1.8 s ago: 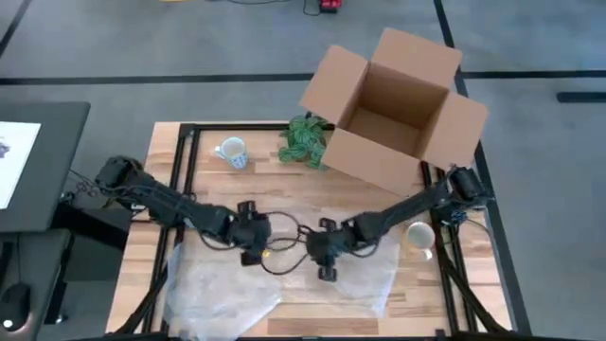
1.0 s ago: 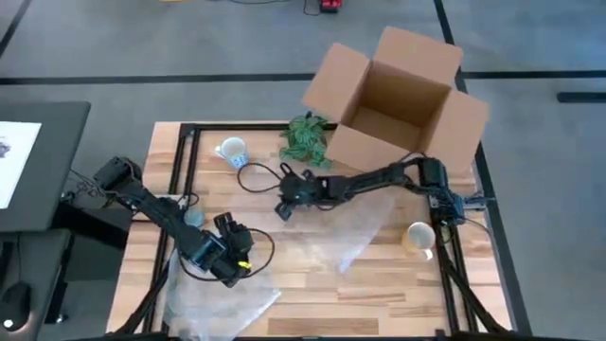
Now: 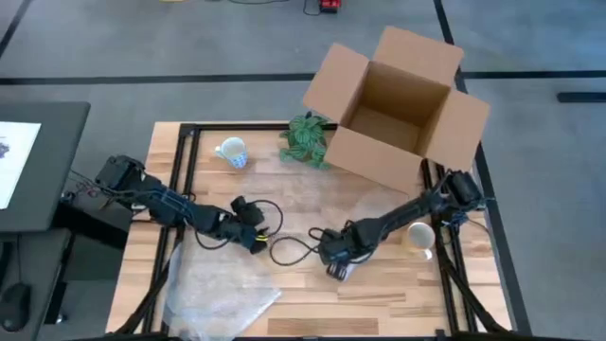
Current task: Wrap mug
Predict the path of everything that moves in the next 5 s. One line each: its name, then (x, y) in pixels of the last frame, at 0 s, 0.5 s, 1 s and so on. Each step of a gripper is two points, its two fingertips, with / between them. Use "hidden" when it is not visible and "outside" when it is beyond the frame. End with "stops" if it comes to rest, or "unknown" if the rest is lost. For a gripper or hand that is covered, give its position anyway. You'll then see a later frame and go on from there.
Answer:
yellow mug: (418, 240) (418, 240) (418, 240) (418, 240) (418, 240) (418, 240) (418, 240) (411, 239) (396, 236) (358, 232) (318, 228)
clear bubble wrap sheet: (330, 216) (321, 218) (318, 222) (316, 228) (315, 233) (314, 236) (314, 239) stops
left gripper: (268, 232)/(262, 224) (262, 226)/(259, 220) (265, 226)/(262, 221) (269, 227)/(266, 223) (273, 229)/(270, 224) (272, 232)/(268, 224) (272, 236)/(267, 223) (273, 238)/(267, 222) (275, 238)/(268, 220) (267, 239)/(259, 222) (256, 240)/(247, 226)
right gripper: (342, 261)/(346, 255) (323, 257)/(324, 252) (335, 266)/(336, 262) (355, 279)/(356, 275) (374, 287)/(375, 282) (390, 272)/(388, 266) (405, 257)/(401, 251) (409, 247)/(403, 240) (394, 243)/(389, 237) (354, 239)/(352, 232) (313, 235)/(313, 229)

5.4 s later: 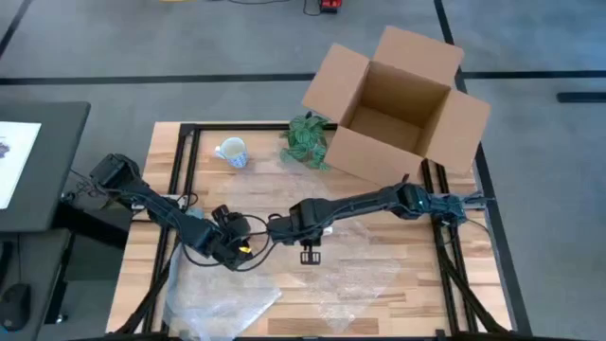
clear bubble wrap sheet: (315, 242) (315, 242) (315, 242) (315, 242) (315, 242) (316, 243) (319, 243) (327, 251) (334, 262) (339, 267) (340, 269)
left gripper: (251, 241)/(241, 226) (250, 234)/(240, 220) (249, 221)/(238, 208) (247, 211)/(238, 197) (245, 204)/(240, 194) (247, 199)/(244, 194) (263, 198)/(262, 194) (282, 211)/(281, 208) (299, 242)/(299, 239) (314, 275)/(315, 272) (317, 280)/(318, 276)
right gripper: (312, 239)/(312, 232) (314, 247)/(313, 240) (316, 251)/(314, 245) (319, 255)/(314, 241) (327, 261)/(321, 242) (335, 266)/(330, 246) (342, 267)/(336, 247) (353, 252)/(331, 249) (355, 244)/(332, 238) (358, 237)/(337, 228) (357, 239)/(337, 229)

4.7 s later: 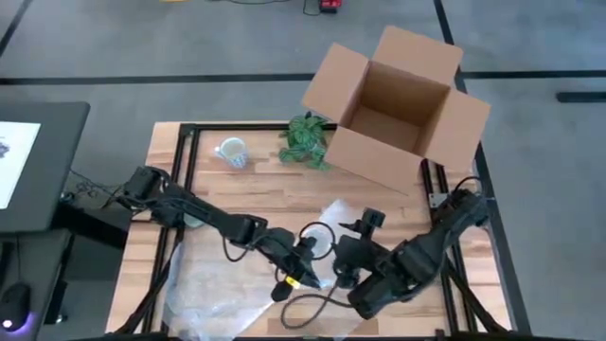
left gripper: (320, 288)/(321, 285) (314, 275)/(316, 270) (308, 262)/(311, 255) (301, 253)/(303, 245) (293, 252)/(291, 241) (284, 251)/(279, 237) (275, 248)/(269, 232) (267, 243)/(259, 228) stops
right gripper: (360, 234)/(339, 224) (355, 243)/(336, 232) (351, 252)/(334, 241) (345, 257)/(331, 244) (337, 255)/(328, 240) (328, 253)/(325, 235) (322, 249)/(321, 233) (317, 245)/(317, 234) (319, 243)/(319, 231) (316, 244)/(316, 235) (313, 245)/(313, 240)

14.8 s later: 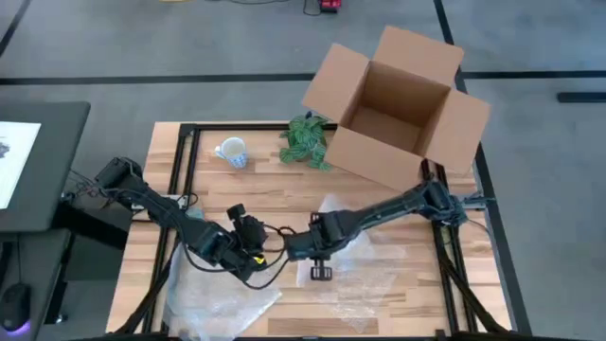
clear bubble wrap sheet: (349, 261) (351, 261) (351, 261) (351, 261) (351, 261) (350, 261) (350, 260) (347, 256) (339, 247) (330, 243) (323, 240)
left gripper: (267, 241)/(258, 226) (268, 240)/(258, 226) (268, 240)/(259, 225) (268, 240)/(259, 225) (268, 240)/(259, 225) (269, 240)/(260, 225) (270, 240)/(261, 225) (273, 239)/(264, 224) (279, 236)/(272, 220) (286, 227)/(280, 214) (290, 233)/(286, 218)
right gripper: (319, 250)/(319, 244) (317, 245)/(317, 239) (317, 242)/(318, 236) (319, 241)/(320, 235) (329, 247)/(328, 242) (351, 263)/(345, 258) (374, 278)/(363, 275) (379, 278)/(367, 275) (359, 253)/(353, 251) (339, 241)/(335, 238) (328, 238)/(328, 231)

